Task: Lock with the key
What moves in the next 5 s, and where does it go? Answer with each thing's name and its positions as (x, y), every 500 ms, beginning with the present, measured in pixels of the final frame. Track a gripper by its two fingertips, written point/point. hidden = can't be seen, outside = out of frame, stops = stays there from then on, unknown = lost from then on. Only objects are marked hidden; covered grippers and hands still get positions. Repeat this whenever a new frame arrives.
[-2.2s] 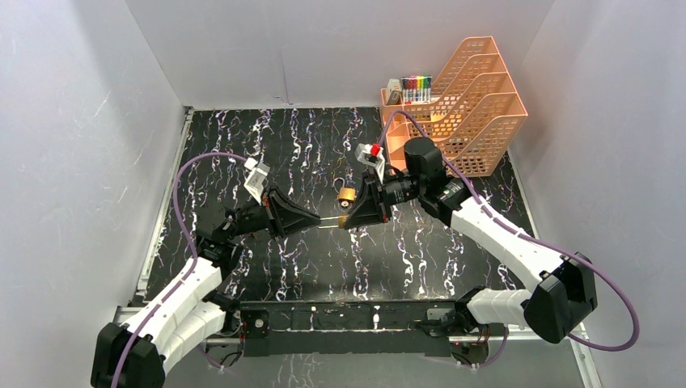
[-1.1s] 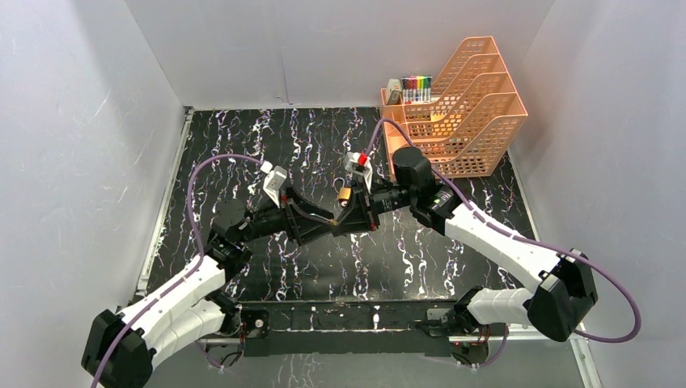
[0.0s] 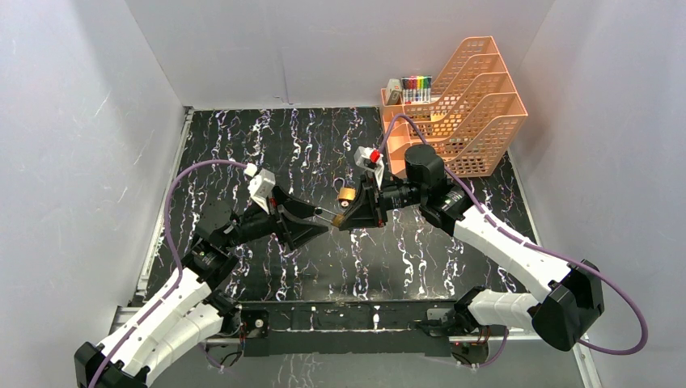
small long-shackle brass padlock: (329, 217) (330, 218) (332, 220) (318, 209) (296, 198) (311, 208) (323, 215) (327, 215) (328, 214) (328, 215) (318, 209)
small silver key: hidden hidden hidden hidden (311, 199) (327, 211) (340, 219) (343, 219) (344, 219) (344, 219) (348, 223)
robot's left gripper: (322, 210)/(328, 225) (323, 210)/(327, 219) (327, 218)/(327, 219) (313, 202)/(314, 202) (290, 198)/(291, 198) (310, 208)/(311, 208) (317, 213)/(317, 214) (320, 212)/(320, 213) (320, 211)/(320, 211) (320, 211)/(321, 212) (307, 207)/(308, 208)
robot's right gripper: (338, 224)/(338, 224) (339, 225)/(339, 225) (340, 226)/(340, 226) (344, 221)/(351, 197) (352, 223)/(366, 203) (349, 227)/(354, 201) (345, 230)/(344, 211) (343, 227)/(342, 214) (342, 223)/(341, 217) (342, 218)/(342, 218) (352, 230)/(352, 230)

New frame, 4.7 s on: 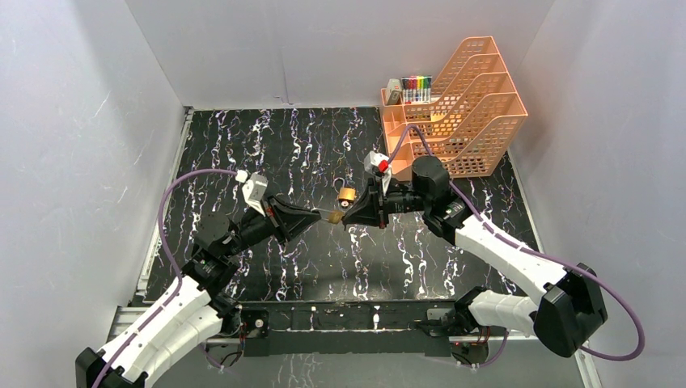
small long-shackle brass padlock: (328, 215) (308, 202) (279, 205) hidden hidden hidden hidden hidden (281, 225) stops
small silver key: (344, 220) (351, 227) (351, 227) (352, 233) (353, 234) (353, 234) (353, 234) (348, 232) (320, 221) (312, 221) (310, 221)
robot's left gripper: (319, 212)/(320, 213) (301, 203)/(302, 204) (276, 203)/(277, 202) (273, 212)/(274, 212) (278, 216)/(279, 215) (281, 217)/(282, 217) (283, 216)/(284, 215) (278, 214)/(291, 210) (257, 196)/(288, 185) (241, 203)/(273, 192) (243, 209)/(275, 198)
robot's right gripper: (343, 218)/(343, 218) (354, 231)/(354, 231) (352, 228)/(352, 228) (354, 234)/(354, 234) (355, 234)/(355, 234) (355, 234)/(355, 234) (355, 234)/(355, 234) (355, 234)/(355, 234) (316, 217)/(316, 217) (314, 220)/(314, 220) (310, 218)/(310, 218)

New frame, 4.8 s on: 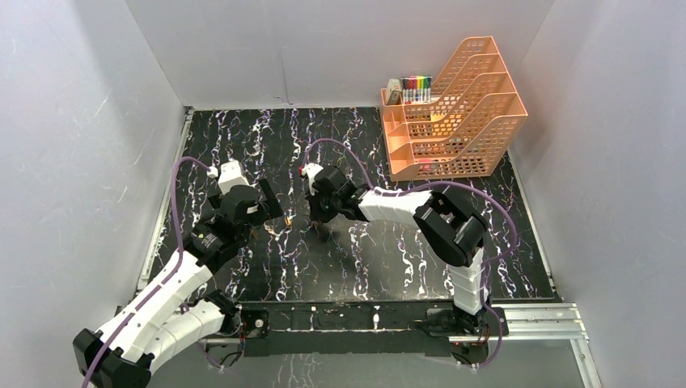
large brass padlock: hidden hidden hidden (345, 193) (345, 193) (345, 193) (345, 195) (346, 203) (354, 208) (366, 208) (365, 213)
robot's left gripper: (242, 208)/(275, 197) (243, 209)/(275, 198) (243, 209)/(276, 199) (245, 210)/(277, 200) (246, 210)/(278, 200) (247, 210)/(279, 200) (248, 210)/(280, 201) (248, 211)/(280, 202) (249, 211)/(281, 202) (261, 205)/(293, 198) (305, 196)/(328, 204)
robot's right gripper: (312, 218)/(312, 218) (308, 218)/(311, 216) (306, 213)/(320, 203) (341, 181)/(365, 177) (346, 186)/(372, 185) (339, 190)/(364, 189) (337, 195)/(364, 195) (344, 195)/(358, 196) (347, 214)/(361, 211) (356, 209)/(370, 204) (364, 216)/(377, 209)

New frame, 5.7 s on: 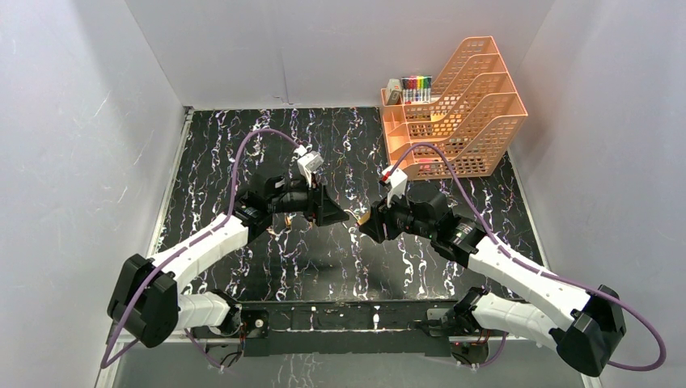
large brass padlock: (360, 218) (358, 221) (357, 224) (357, 226) (354, 247) (351, 235) (347, 211) (347, 208) (346, 211) (345, 214) (343, 217)
robot's left gripper: (341, 209)/(349, 216) (347, 214)/(347, 214) (348, 218)/(348, 219) (348, 221)/(348, 222) (346, 239)/(346, 240) (342, 212)/(343, 213) (333, 202)/(334, 203) (333, 202)/(334, 203) (333, 203)/(333, 204) (332, 207)/(332, 208) (330, 209)/(330, 210)
robot's right gripper: (360, 227)/(371, 218) (359, 230)/(369, 221) (358, 233)/(368, 224) (358, 234)/(370, 224) (371, 213)/(394, 192) (361, 237)/(376, 211) (360, 243)/(371, 212) (354, 234)/(366, 202) (349, 231)/(357, 205) (344, 230)/(347, 212) (345, 222)/(346, 218)

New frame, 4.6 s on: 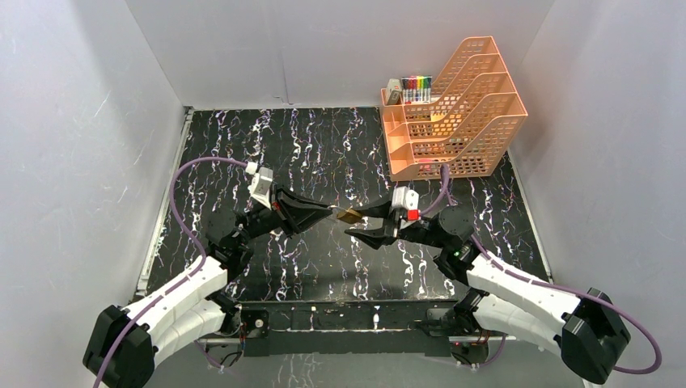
large brass padlock: (345, 214) (342, 217) (341, 222) (339, 230) (337, 237) (335, 233) (332, 232) (331, 228) (330, 225) (329, 220) (327, 216)
robot's left gripper: (332, 207)/(332, 208) (330, 209)/(330, 210) (329, 212)/(329, 213) (327, 218)/(327, 220) (327, 221)/(327, 222) (325, 218)/(325, 220) (323, 218)/(323, 219) (323, 217)/(323, 219) (323, 214)/(323, 215) (324, 207)/(324, 208) (322, 202)/(322, 203)
robot's right gripper: (344, 230)/(347, 212) (345, 222)/(346, 218) (343, 227)/(344, 223) (340, 239)/(339, 236) (340, 241)/(339, 238) (338, 236)/(338, 233) (335, 234)/(335, 231) (334, 232)/(334, 229) (332, 226)/(331, 223) (330, 221)/(330, 218) (327, 215)/(327, 212)

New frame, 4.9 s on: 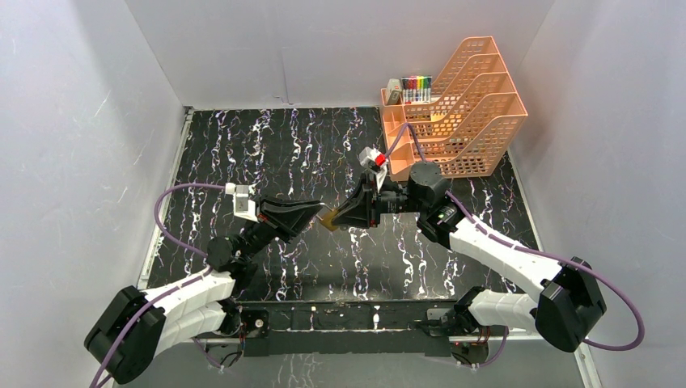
large brass padlock: (328, 218) (324, 210) (319, 201) (317, 196) (320, 195) (324, 193) (352, 248) (353, 242) (349, 236) (342, 215) (346, 212)
robot's left gripper: (324, 205)/(324, 206) (320, 198)/(320, 199) (316, 191)/(316, 192) (315, 185)/(316, 186) (318, 187)/(319, 188) (321, 190)/(322, 190) (346, 257)/(346, 258) (349, 250)/(349, 251) (341, 241)/(342, 242) (335, 221)/(336, 222) (339, 222)/(340, 223)
robot's right gripper: (329, 219)/(329, 216) (324, 211)/(324, 208) (320, 203)/(320, 200) (316, 195)/(316, 192) (320, 196)/(320, 193) (324, 189)/(324, 186) (331, 144)/(331, 144) (351, 158)/(351, 158) (357, 190)/(365, 163) (368, 189)/(369, 169) (371, 200)/(373, 181)

